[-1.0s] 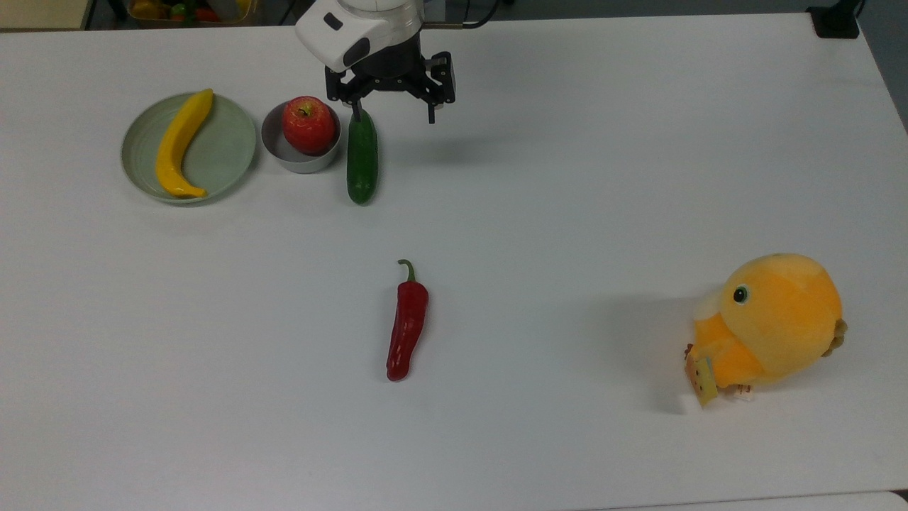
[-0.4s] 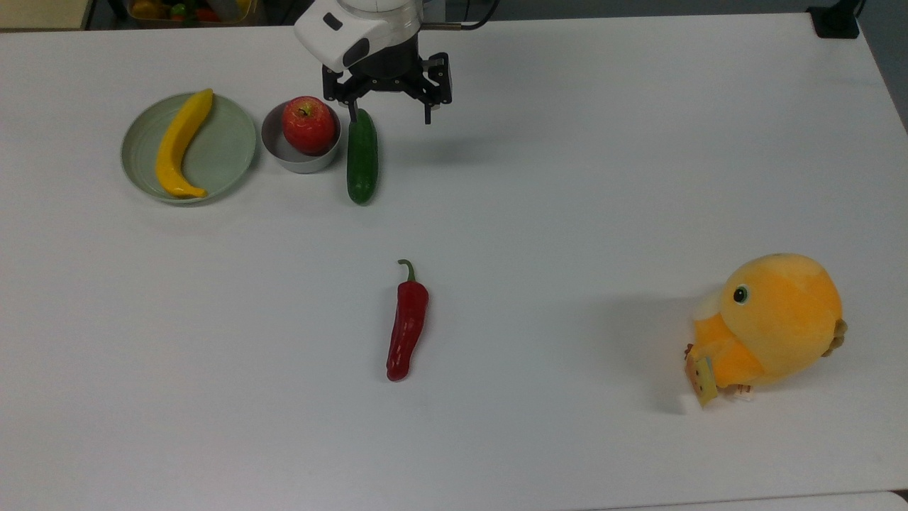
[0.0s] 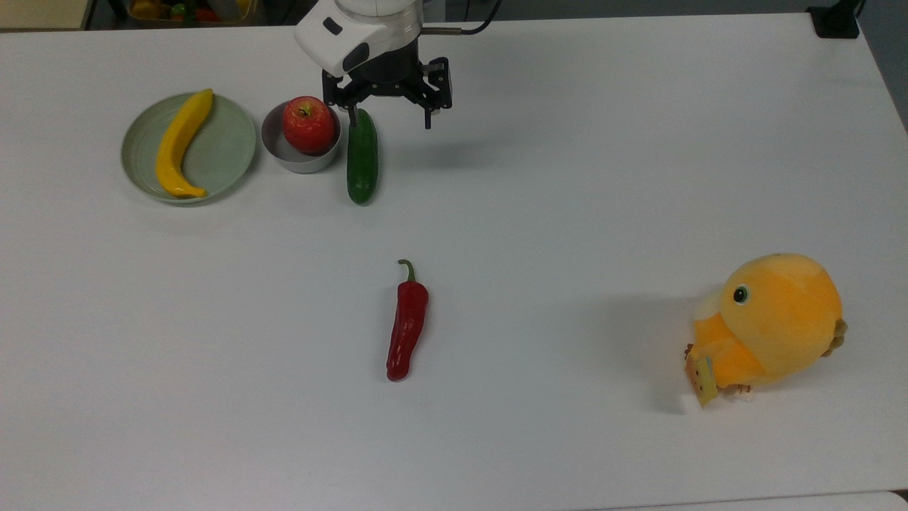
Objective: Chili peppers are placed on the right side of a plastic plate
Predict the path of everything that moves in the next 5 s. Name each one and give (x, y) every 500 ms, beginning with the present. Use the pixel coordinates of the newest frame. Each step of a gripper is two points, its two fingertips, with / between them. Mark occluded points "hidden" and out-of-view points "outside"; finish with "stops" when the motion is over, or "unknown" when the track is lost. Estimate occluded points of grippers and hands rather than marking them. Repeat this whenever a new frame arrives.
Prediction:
red chili pepper: (407, 324) (407, 324) (407, 324) (407, 324) (393, 322) (384, 321) (355, 288) (304, 226) (198, 172) (113, 137) (85, 133)
gripper: (358, 122)/(425, 124) (357, 166)/(423, 175) (358, 246)/(420, 266) (364, 285)/(424, 308) (377, 294)/(429, 313) (382, 304)/(410, 313) (347, 277)/(378, 286) (305, 209)/(337, 217) (193, 151)/(226, 154) (86, 101)/(119, 102) (71, 123)/(102, 123)

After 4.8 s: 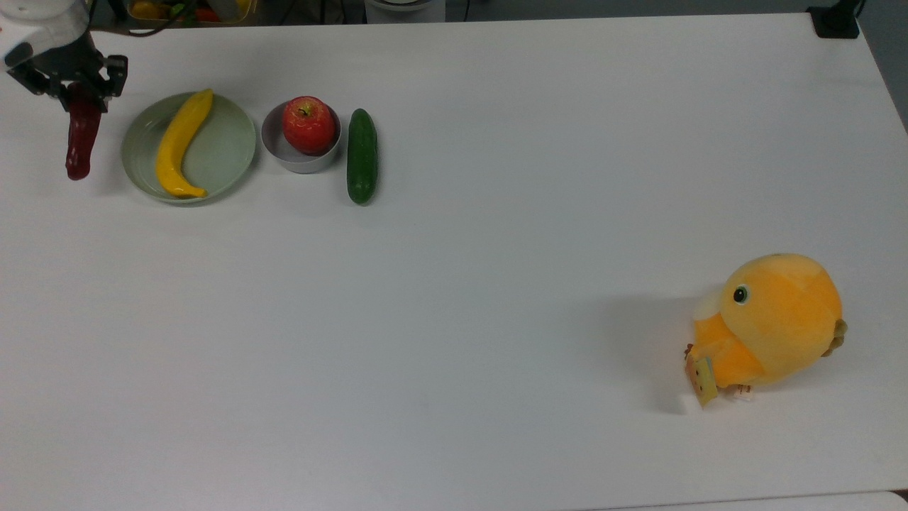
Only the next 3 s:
red chili pepper: (84, 128) (88, 143) (92, 153) stops
gripper: (69, 106)/(101, 107) (72, 135)/(103, 136) (53, 130)/(117, 131) (64, 145)/(132, 156) (162, 161)/(228, 178) (293, 116)/(363, 126) (355, 109)/(425, 113)

